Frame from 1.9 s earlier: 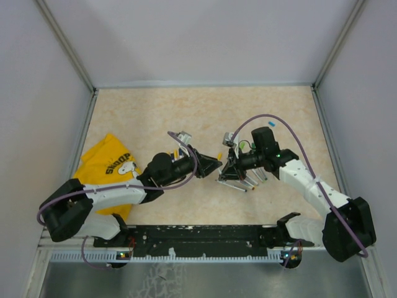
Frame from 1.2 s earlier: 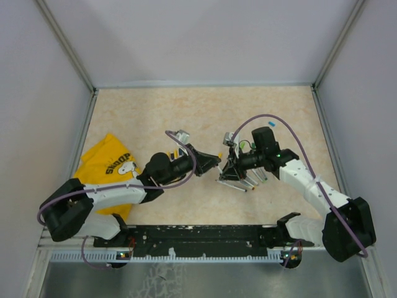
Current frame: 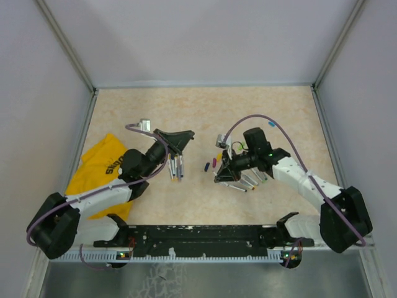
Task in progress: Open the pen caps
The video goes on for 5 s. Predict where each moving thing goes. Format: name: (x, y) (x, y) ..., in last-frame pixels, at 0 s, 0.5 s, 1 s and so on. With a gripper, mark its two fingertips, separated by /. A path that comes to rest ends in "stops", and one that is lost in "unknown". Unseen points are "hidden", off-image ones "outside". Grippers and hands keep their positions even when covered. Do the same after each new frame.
white pen with black tip: (217, 176) (223, 189) (226, 189) (226, 190) (226, 190) (226, 190) (226, 190) (226, 191) (225, 191) (224, 194) (222, 197)
black pen cap: (192, 137) (187, 161) (190, 168) (191, 171) (193, 172) (193, 172) (194, 173) (192, 176) (189, 180) stops
robot's left gripper: (192, 132)/(193, 132) (186, 156)/(187, 156) (190, 164)/(191, 164) (192, 168)/(192, 168) (193, 169)/(194, 169) (193, 170)/(194, 169) (192, 170)/(195, 169) (192, 170)/(195, 168) (191, 167)/(196, 165) (186, 170)/(191, 170) (184, 179)/(187, 179)
robot's right gripper: (214, 180)/(214, 179) (218, 190)/(218, 189) (221, 190)/(221, 189) (222, 191)/(222, 190) (222, 191)/(222, 189) (222, 191)/(222, 189) (222, 191)/(222, 189) (222, 192)/(222, 189) (222, 192)/(223, 188) (221, 190)/(222, 186) (224, 184)/(225, 180)

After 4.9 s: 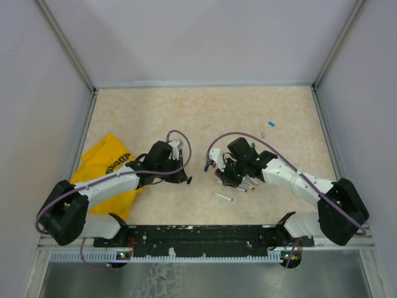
white pen with black tip: (223, 196) (220, 201) (218, 207) (215, 214) (217, 211) (221, 205) (222, 202) (225, 196) (224, 193) (219, 191) (215, 190)
robot's left gripper: (184, 178)/(187, 178) (184, 179)/(187, 180) (185, 180)/(189, 181) (183, 169)/(189, 171) (168, 166)/(176, 167) (167, 167)/(176, 169) (169, 169)/(177, 170) (171, 170)/(178, 172) stops
robot's right gripper: (224, 184)/(225, 180) (224, 183)/(225, 179) (224, 182)/(225, 178) (211, 217)/(209, 204) (203, 222)/(203, 208) (211, 205)/(212, 192) (219, 206)/(220, 194) (223, 194)/(223, 193) (219, 191)/(219, 191) (210, 188)/(211, 187) (208, 187)/(213, 184)

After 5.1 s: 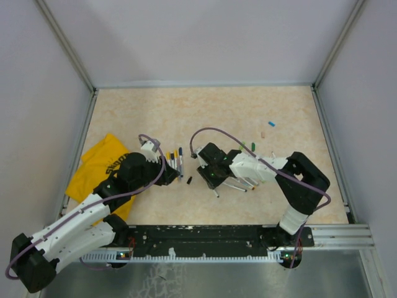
robot's left gripper: (172, 171)/(179, 173) (173, 172)/(181, 174) (172, 170)/(185, 174) (171, 170)/(186, 175) (175, 171)/(188, 175) (180, 170)/(189, 173) (179, 171)/(187, 173) (186, 171)/(192, 173) (187, 178)/(193, 180) (190, 180)/(193, 181) (198, 175)/(201, 176)
robot's right gripper: (210, 187)/(214, 183) (209, 179)/(213, 175) (215, 176)/(221, 168) (220, 172)/(224, 158) (223, 180)/(225, 162) (225, 176)/(230, 159) stops

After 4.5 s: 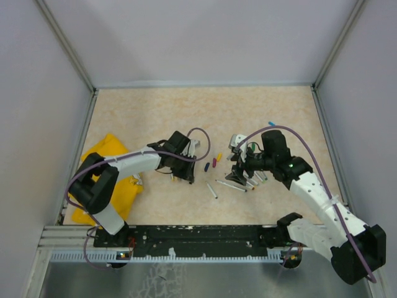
white pen with blue tip: hidden hidden (181, 163) (181, 163) (181, 163) (181, 163) (183, 162) (188, 160) stops
robot's left gripper: (190, 180)/(194, 181) (198, 175)/(201, 176) (188, 163)/(195, 165) (181, 161)/(190, 163) (180, 162)/(187, 163) (182, 163)/(187, 163) (181, 164)/(186, 165) (186, 166)/(190, 166) (187, 164)/(191, 165) stops

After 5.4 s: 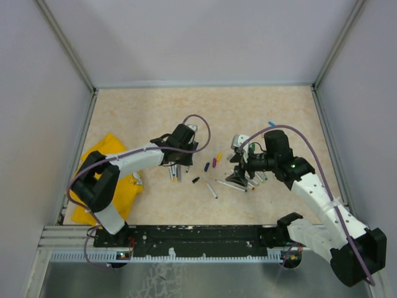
white pen with blue tip: (192, 158) (192, 156) (194, 150) (197, 149) (199, 147) (203, 146) (210, 148) (217, 150) (217, 149) (219, 148) (216, 155)
dark blue pen cap: (196, 146) (195, 143) (195, 137) (198, 136) (200, 134) (203, 133) (208, 135) (215, 138) (215, 137) (216, 136) (212, 144)
robot's left gripper: (190, 162)/(190, 162) (190, 160)/(190, 160) (192, 155)/(192, 155) (196, 155)/(196, 155) (199, 153)/(199, 153) (203, 152)/(203, 152) (212, 154)/(212, 154) (218, 157)/(218, 157) (220, 157)/(220, 157) (207, 154)/(214, 159) (196, 147)/(204, 159)
robot's right gripper: (226, 178)/(230, 161) (224, 180)/(228, 164) (221, 179)/(226, 164) (218, 173)/(223, 161) (216, 171)/(223, 159) (214, 172)/(221, 162) (213, 167)/(220, 159) (214, 164)/(219, 160) (217, 164)/(218, 163) (219, 161)/(220, 161) (219, 172)/(219, 171)

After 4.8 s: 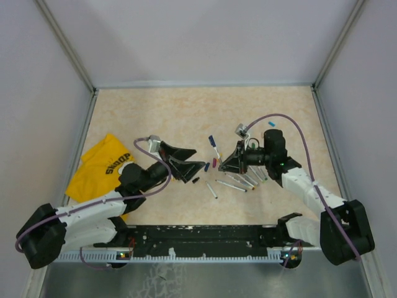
white pen with blue tip: (216, 151) (216, 160) (217, 163) (216, 162) (215, 160) (221, 144) (219, 125) (216, 128) (218, 130) (219, 133) (219, 133)
dark blue pen cap: (212, 141) (211, 150) (211, 153) (210, 151) (194, 119) (198, 129) (201, 118) (202, 120) (206, 116) stops
robot's left gripper: (195, 150)/(204, 161) (204, 149)/(209, 158) (212, 149)/(215, 156) (215, 149)/(215, 149) (191, 110)/(191, 110) (198, 127)/(198, 127) (200, 114)/(200, 114) (200, 118)/(200, 118) (197, 120)/(200, 118) (197, 121)/(200, 118) (189, 111)/(194, 108)
robot's right gripper: (219, 167)/(219, 166) (219, 176)/(219, 175) (220, 177)/(220, 176) (220, 177)/(219, 176) (219, 173)/(219, 172) (226, 160)/(226, 159) (224, 137)/(225, 136) (223, 140)/(224, 140) (226, 141)/(227, 141) (226, 143)/(228, 141) (226, 144)/(231, 140)

